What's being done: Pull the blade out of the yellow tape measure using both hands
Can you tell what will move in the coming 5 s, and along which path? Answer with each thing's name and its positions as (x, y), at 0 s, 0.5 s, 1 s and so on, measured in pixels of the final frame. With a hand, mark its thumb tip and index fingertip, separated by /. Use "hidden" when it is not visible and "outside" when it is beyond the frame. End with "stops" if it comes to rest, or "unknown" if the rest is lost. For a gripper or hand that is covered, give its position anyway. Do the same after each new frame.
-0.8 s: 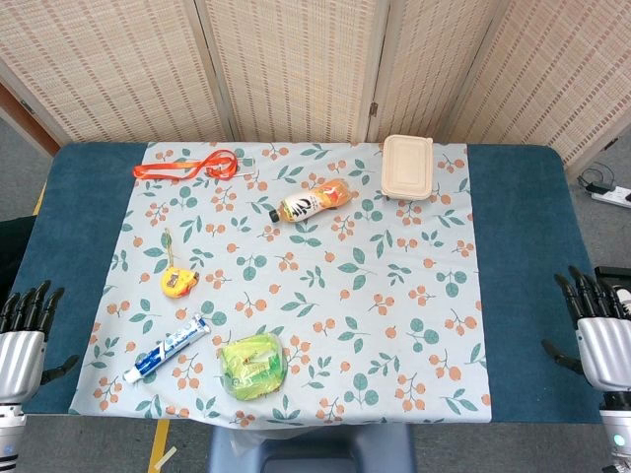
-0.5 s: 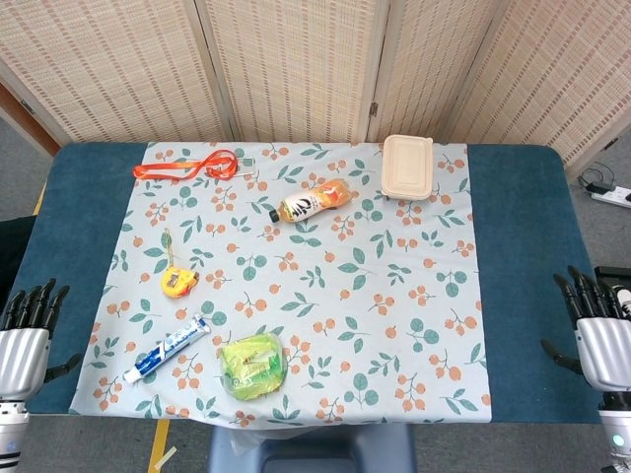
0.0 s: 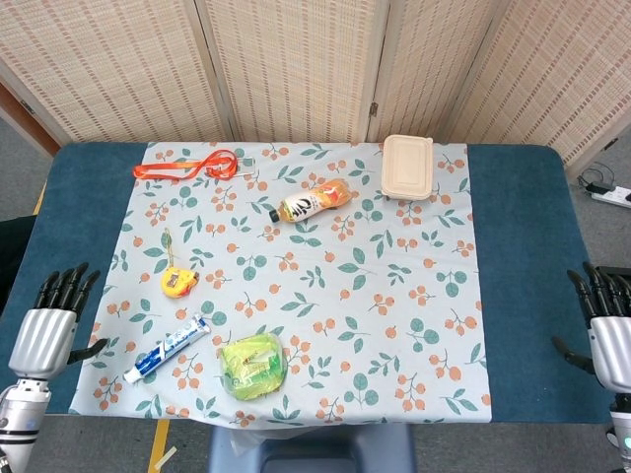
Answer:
yellow tape measure: (178, 282) (178, 282) (178, 282) (178, 282) (178, 282) (178, 282) (223, 284) (266, 287) (304, 292) (317, 296) (318, 298)
left robot hand: (107, 341)/(99, 272) (160, 315)/(174, 251) (171, 305)/(185, 249) (174, 305)/(185, 262) (175, 300)/(185, 266) (177, 298)/(182, 267) (220, 302)/(228, 268) (261, 307)/(273, 270) (298, 311)/(312, 275) (311, 315)/(325, 279) (312, 317)/(327, 281)
right robot hand: (553, 338)/(569, 271) (554, 336)/(570, 268) (563, 339)/(581, 272) (561, 341)/(579, 274) (563, 343)/(581, 275) (559, 343)/(576, 275) (484, 335)/(487, 284) (414, 325)/(405, 289) (366, 314)/(359, 283) (351, 314)/(345, 282) (345, 317)/(339, 287)

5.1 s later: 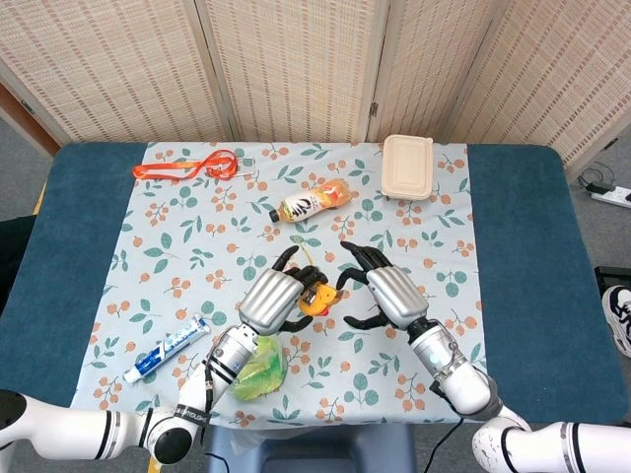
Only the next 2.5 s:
yellow tape measure: (317, 299) (316, 299) (315, 300) (310, 299) (289, 290) (276, 285)
left robot hand: (312, 317)/(326, 282) (310, 317)/(325, 281) (309, 318)/(324, 282) (303, 317)/(319, 282) (283, 308)/(296, 273) (270, 303)/(283, 267)
right robot hand: (344, 318)/(338, 289) (345, 317)/(342, 292) (343, 315)/(346, 299) (348, 308)/(352, 302) (368, 303)/(373, 297) (381, 301)/(385, 295)

